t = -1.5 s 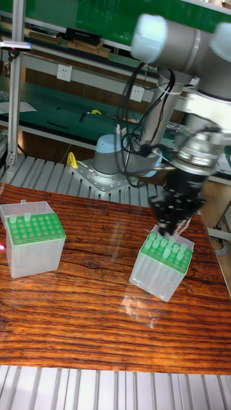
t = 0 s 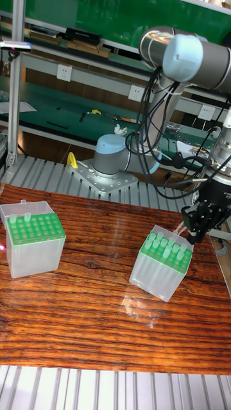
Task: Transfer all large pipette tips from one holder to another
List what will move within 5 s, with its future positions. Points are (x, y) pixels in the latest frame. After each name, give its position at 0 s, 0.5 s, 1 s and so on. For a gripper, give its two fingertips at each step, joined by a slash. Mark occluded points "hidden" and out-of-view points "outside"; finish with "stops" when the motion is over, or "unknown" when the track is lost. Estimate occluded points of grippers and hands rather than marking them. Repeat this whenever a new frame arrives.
black two-finger gripper: (191, 243)/(199, 242) (191, 245)/(199, 244) (186, 251)/(195, 250) (181, 257)/(190, 256) (180, 257)/(189, 256) (179, 258)/(189, 256) (178, 258)/(188, 257) (177, 259)/(187, 258) (176, 259)/(186, 258) stops

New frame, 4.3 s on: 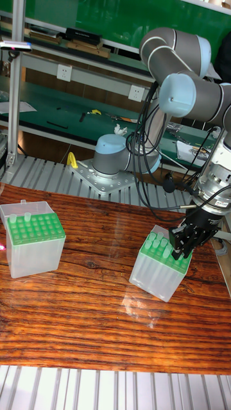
large clear pipette tip: (174, 269) (174, 269) (174, 269) (174, 269) (175, 267) (175, 266) (179, 260) (186, 251) (191, 243) (195, 231) (197, 224)
large clear pipette tip: (162, 263) (162, 263) (162, 263) (162, 263) (162, 264) (161, 264) (162, 266) (163, 268) stops
black two-finger gripper: (175, 259)/(185, 258) (176, 259)/(185, 258) (177, 260)/(185, 259) (178, 259)/(185, 259) (180, 257)/(187, 257) (181, 255)/(188, 254) (187, 248)/(194, 247) (195, 237)/(202, 236) (201, 227)/(208, 227) (204, 215)/(212, 214) (205, 207)/(213, 207)

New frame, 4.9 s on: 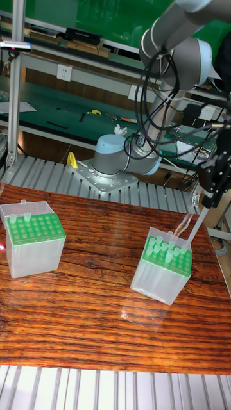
large clear pipette tip: (198, 224) (193, 224) (177, 221) (158, 216) (131, 209) (104, 202) (93, 198) (72, 190) (55, 187) (48, 188) (46, 190)
black two-finger gripper: (206, 208)/(214, 207) (200, 207)/(209, 206) (183, 203)/(191, 202) (163, 197)/(171, 197) (134, 190)/(142, 190) (105, 182)/(114, 182) (95, 178)/(103, 178) (73, 170)/(81, 170) (55, 167)/(63, 167) (48, 168)/(56, 169) (46, 170)/(54, 170)

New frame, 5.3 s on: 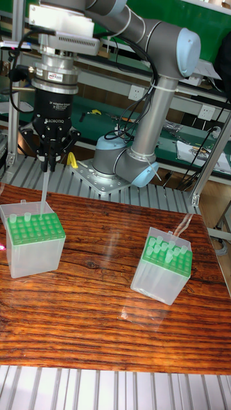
large clear pipette tip: (45, 191) (45, 192) (45, 194) (45, 195) (44, 196) (43, 203) (42, 215) (41, 228) (41, 233) stops
black two-finger gripper: (44, 171)/(52, 171) (44, 172)/(52, 172) (44, 174)/(53, 174) (44, 175)/(53, 175) (43, 177)/(52, 176) (45, 179)/(55, 179) (51, 183)/(63, 182) (58, 186)/(70, 185) (76, 193)/(87, 192) (98, 200)/(107, 200) (108, 202)/(117, 202)

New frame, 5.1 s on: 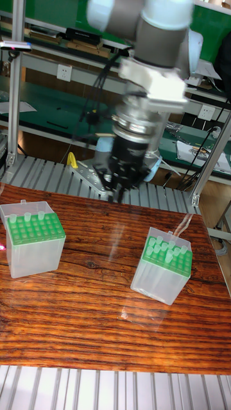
black two-finger gripper: (110, 202)/(119, 202) (126, 211)/(136, 211) (143, 220)/(153, 220) (158, 230)/(168, 230) (168, 245)/(179, 246) (176, 258)/(187, 258) (172, 260)/(184, 261) (169, 263)/(180, 264) (166, 264)/(177, 265) (165, 261)/(175, 262) (165, 262)/(175, 263)

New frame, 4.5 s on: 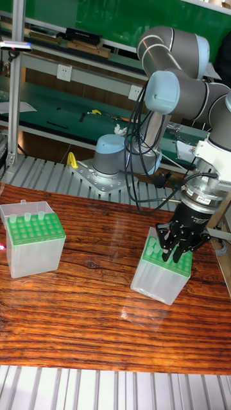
large clear pipette tip: (164, 270) (164, 270) (164, 270) (164, 269) (165, 268) (166, 267) (167, 264) (167, 263) (168, 264) stops
black two-finger gripper: (165, 261)/(175, 262) (165, 262)/(175, 263) (165, 262)/(174, 263) (167, 261)/(175, 263) (169, 260)/(177, 261) (171, 258)/(179, 259) (173, 254)/(181, 255) (175, 252)/(183, 253) (176, 252)/(184, 254) (178, 253)/(186, 254) (178, 250)/(186, 252)

